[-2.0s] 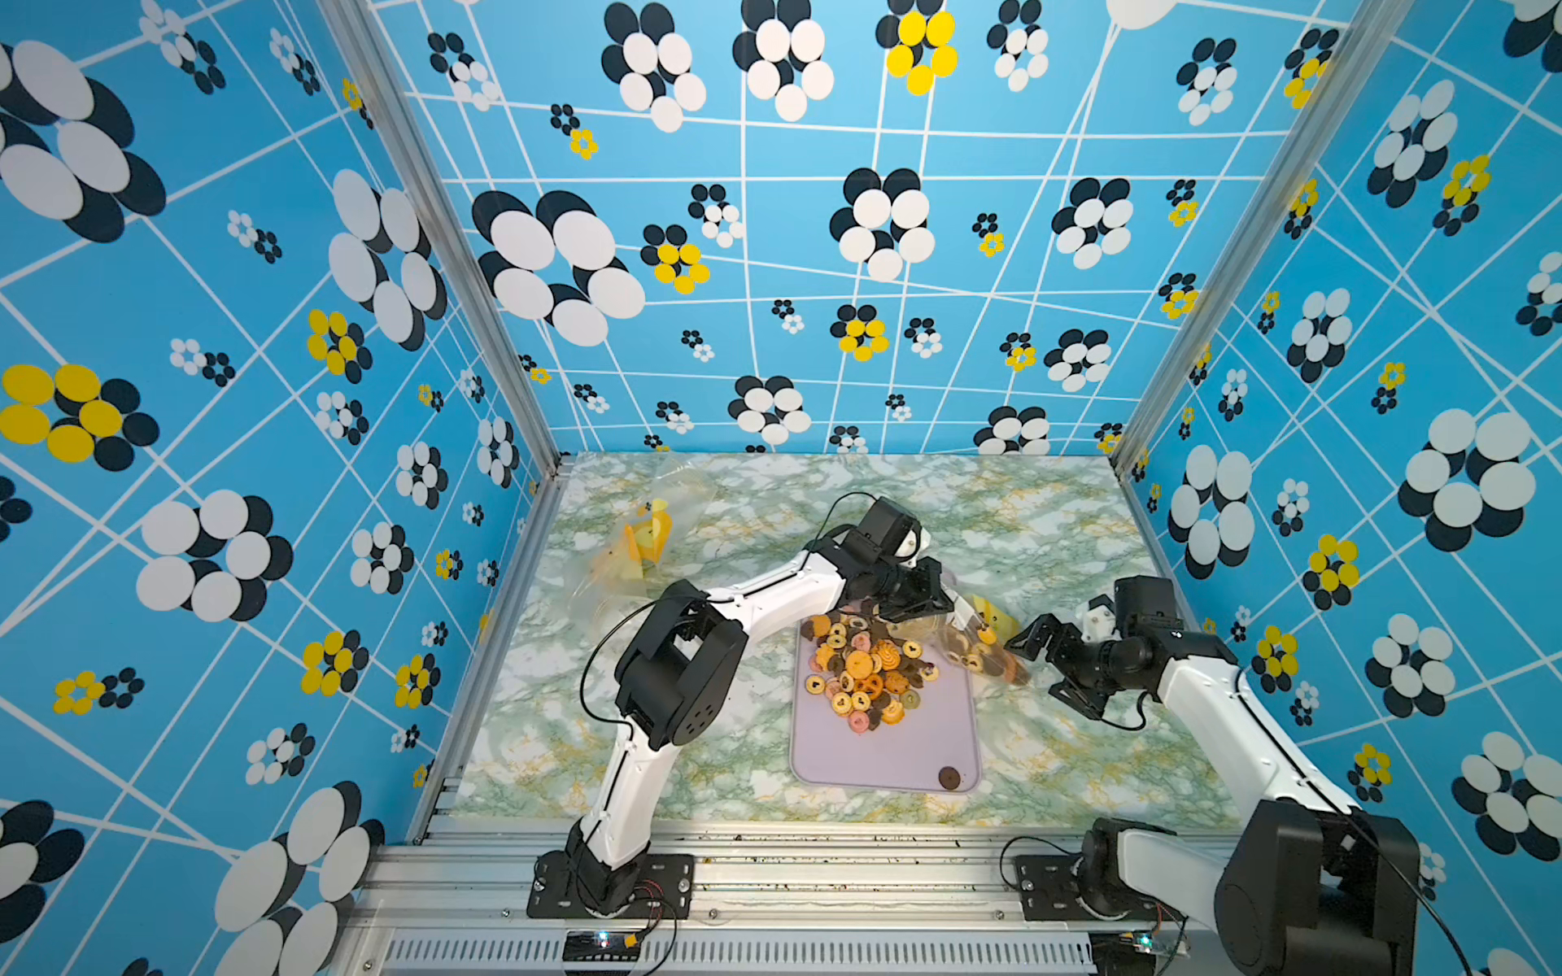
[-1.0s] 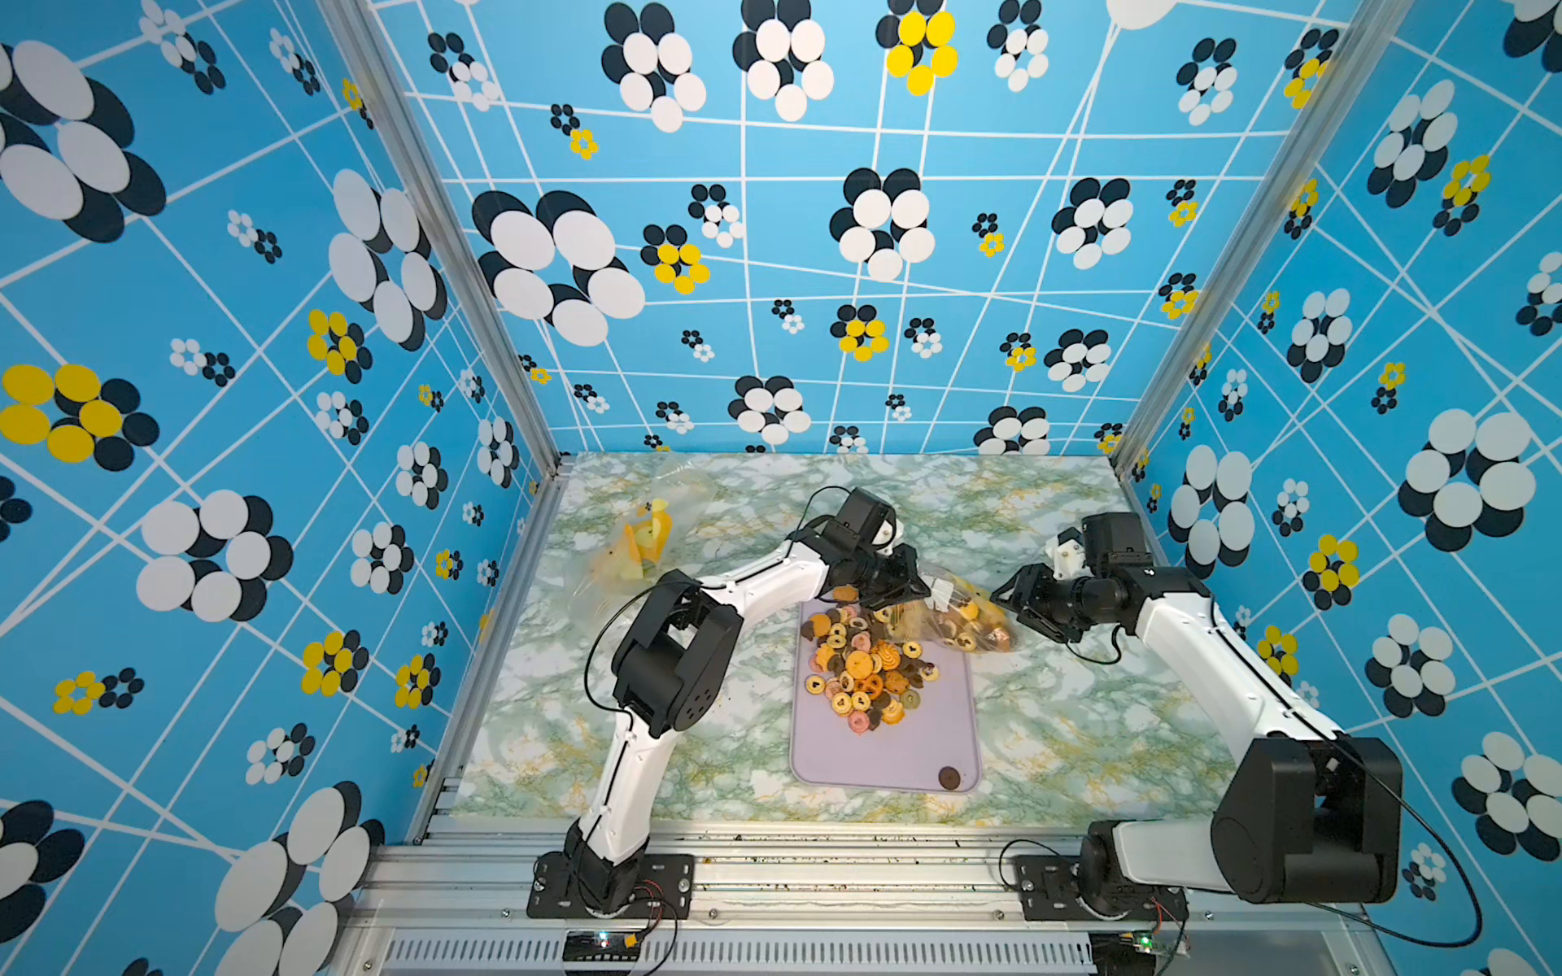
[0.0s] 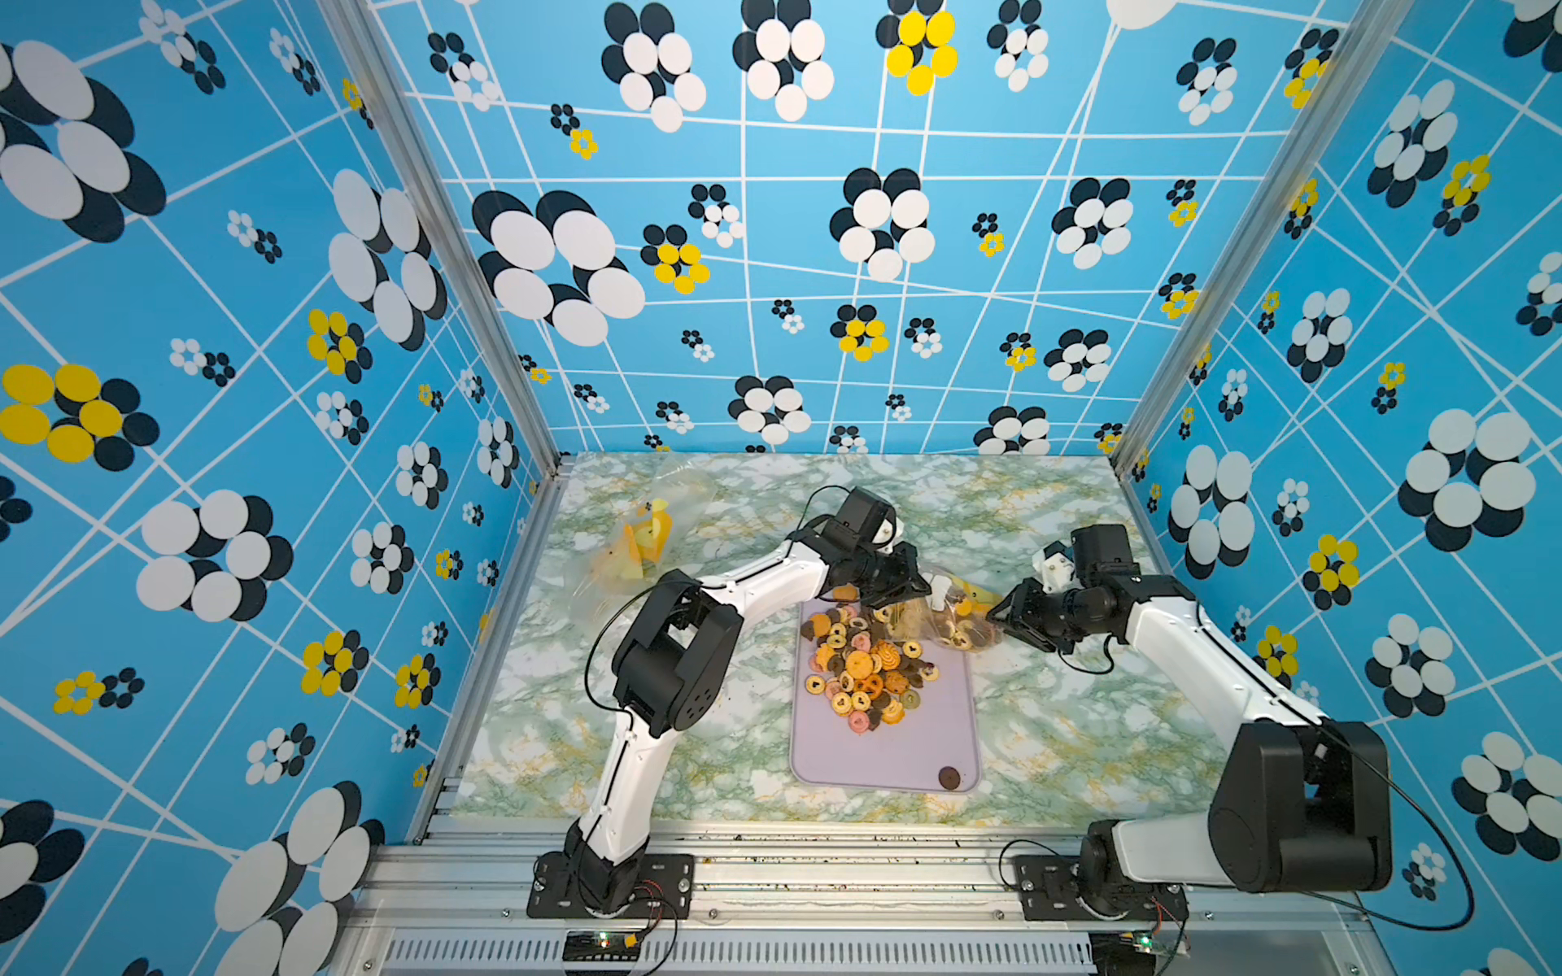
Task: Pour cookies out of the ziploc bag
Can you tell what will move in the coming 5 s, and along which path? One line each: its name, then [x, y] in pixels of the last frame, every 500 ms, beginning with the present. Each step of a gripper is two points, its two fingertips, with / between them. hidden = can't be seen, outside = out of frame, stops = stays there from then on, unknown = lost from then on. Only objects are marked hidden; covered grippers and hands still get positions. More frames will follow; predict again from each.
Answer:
clear ziploc bag with yellow print: [947, 617] [949, 617] [951, 617] [952, 615] [952, 612] [952, 609] [950, 610] [943, 618] [927, 622] [916, 622] [908, 622]
batch of assorted small cookies: [959, 625] [961, 626] [963, 627] [962, 625] [959, 622] [955, 618] [948, 621] [934, 631] [920, 636] [912, 638] [906, 639]
robot's left gripper: [930, 590]/[931, 590] [930, 590]/[931, 590] [932, 592]/[933, 591] [933, 592]/[934, 592] [935, 597]/[945, 591] [935, 599]/[936, 599] [931, 608]/[932, 607] [923, 634]/[924, 633] [904, 629]/[906, 629] [888, 630]/[888, 629] [879, 629]/[880, 629]
robot's right gripper: [989, 617]/[1005, 629] [1013, 640]/[1030, 649] [1007, 640]/[1016, 645] [1010, 641]/[1011, 642] [1015, 609]/[1016, 610] [1016, 593]/[1017, 593] [1018, 589]/[1019, 589] [1009, 587]/[1010, 588] [984, 592]/[984, 592] [958, 587]/[959, 587] [926, 589]/[927, 589]

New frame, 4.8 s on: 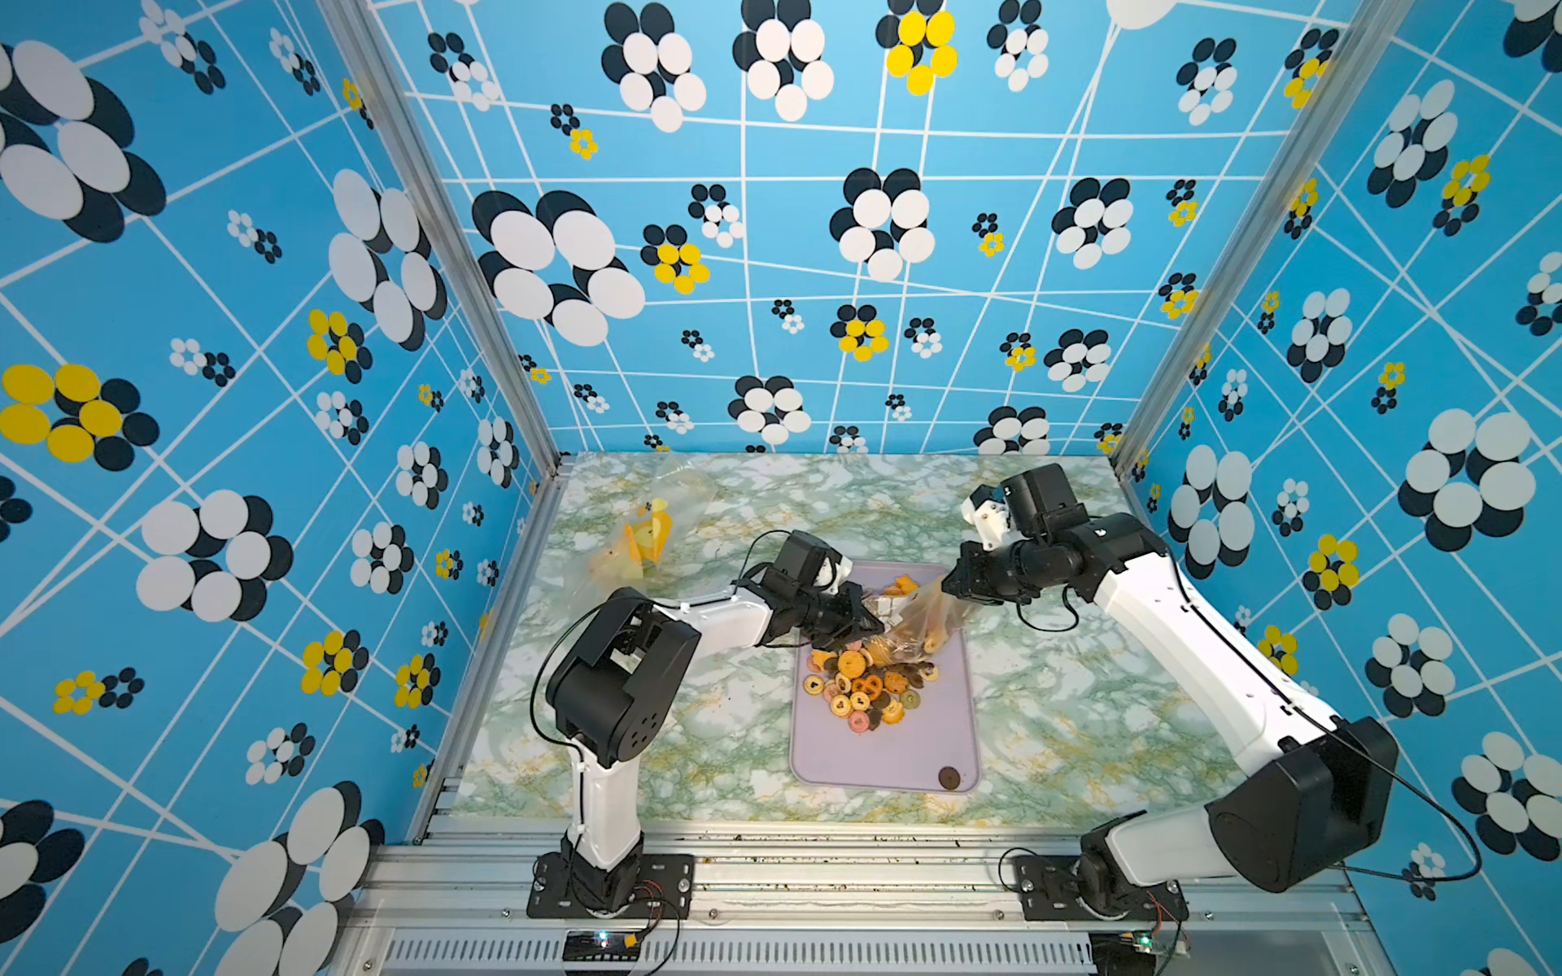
robot's left gripper: [882, 629]/[883, 628] [877, 629]/[878, 628] [870, 635]/[878, 629] [866, 634]/[876, 627] [857, 631]/[869, 623] [857, 630]/[863, 626] [841, 621]/[862, 607] [825, 635]/[861, 614] [862, 644]/[902, 634] [876, 601]/[920, 633] [888, 591]/[925, 621]
robot's right gripper: [943, 587]/[944, 587] [917, 584]/[918, 584] [919, 582]/[920, 582] [916, 580]/[917, 580] [916, 575]/[917, 575] [914, 572]/[915, 572] [902, 587]/[903, 587] [885, 611]/[886, 611] [902, 595]/[903, 595] stops

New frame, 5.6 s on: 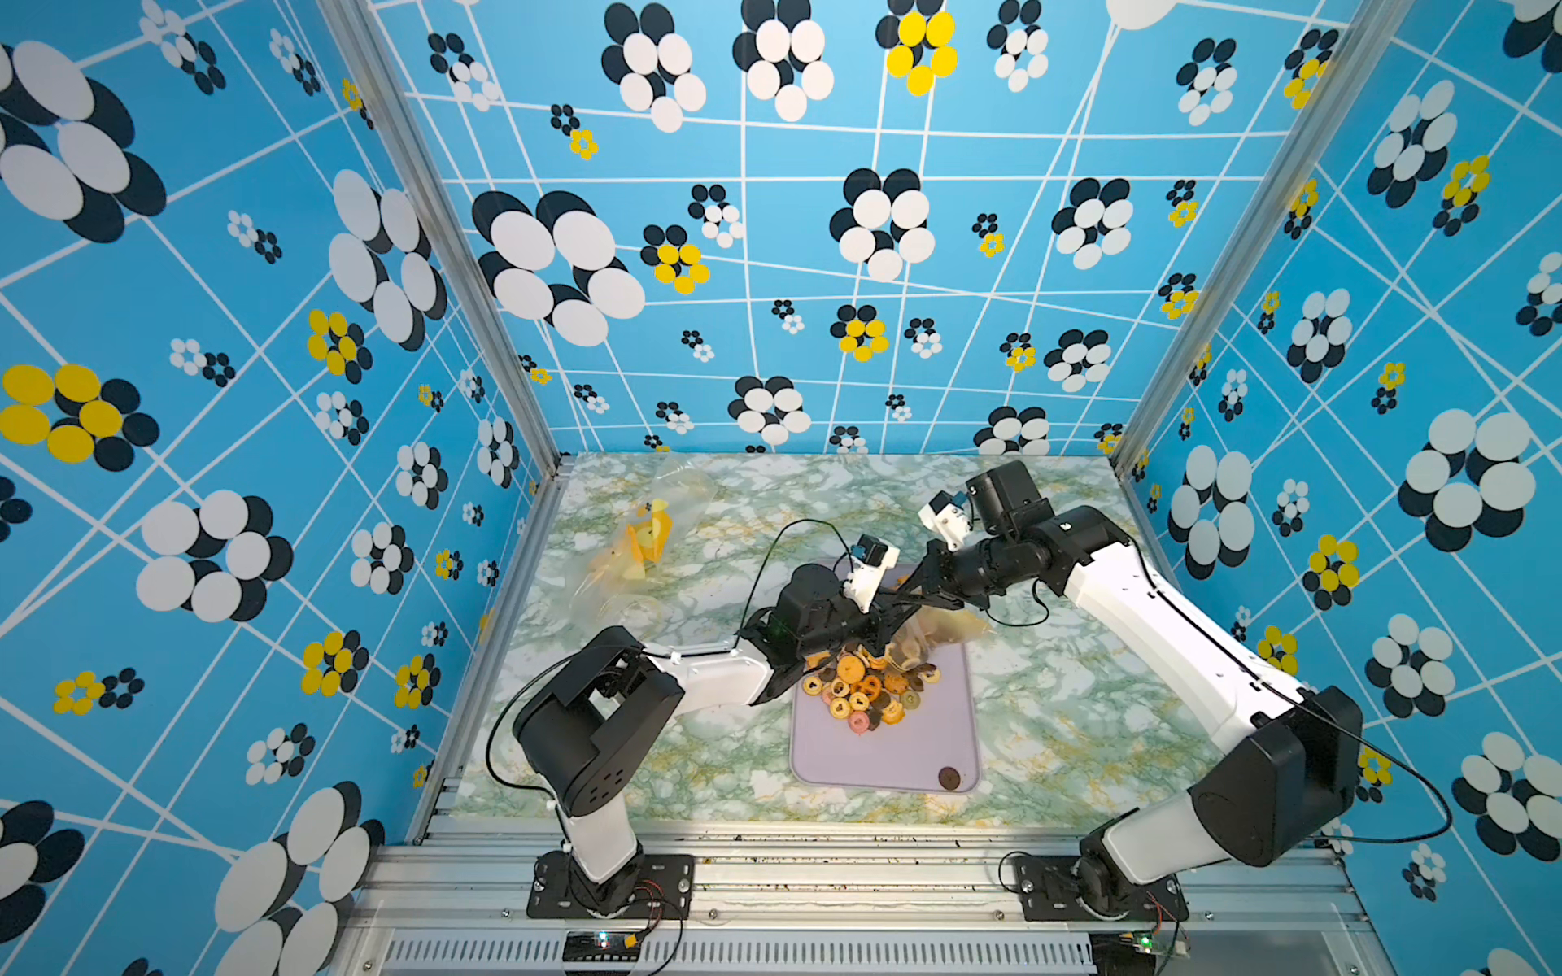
clear ziploc bag with yellow print: [918, 632] [912, 643] [905, 654] [904, 659] [902, 664] [901, 669] [916, 670] [918, 671] [918, 659] [918, 649] [918, 638]
robot's left gripper: [917, 600]/[921, 603] [911, 611]/[912, 612] [890, 632]/[890, 633] [882, 650]/[883, 651] [878, 666]/[879, 667] [893, 645]/[893, 646] [902, 637]/[902, 638] stops
robot's right gripper: [899, 595]/[899, 596] [894, 582]/[940, 599] [929, 576]/[982, 597] [933, 587]/[988, 608] [933, 594]/[987, 614] [937, 592]/[991, 614] stops

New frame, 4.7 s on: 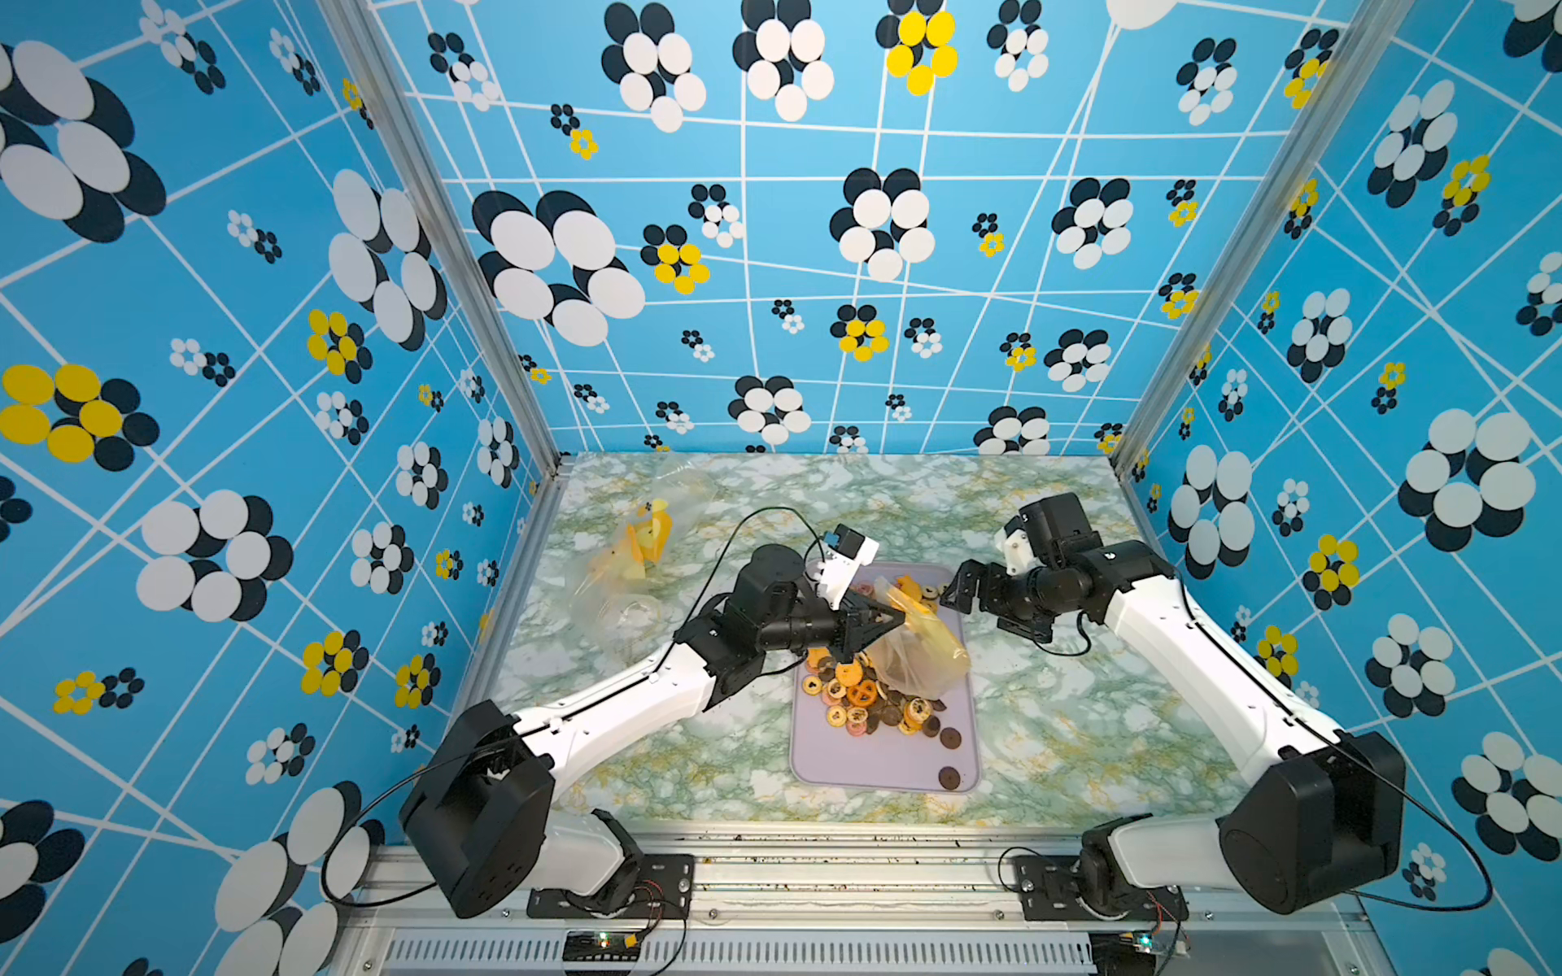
clear ziploc bag with yellow print: [918, 647] [918, 633] [916, 630] [913, 635] [907, 639] [868, 612] [721, 537] [727, 572] [736, 593] stops
robot's left gripper: [902, 617]/[903, 618] [900, 612]/[900, 612] [897, 614]/[897, 615] [896, 607]/[897, 608] [895, 595]/[895, 595] [858, 579]/[859, 580] [688, 526]/[690, 526] [679, 584]/[718, 586] [600, 600]/[666, 586] [616, 606]/[676, 603] [621, 581]/[680, 580]
robot's right gripper: [943, 601]/[997, 623] [945, 603]/[999, 625] [947, 601]/[1001, 623] [949, 588]/[999, 612] [959, 575]/[1008, 600] [968, 572]/[1018, 596] [958, 572]/[1006, 596] [964, 585]/[1012, 609] [1049, 579]/[1111, 604] [1051, 587]/[1118, 604] [1028, 577]/[1090, 587]

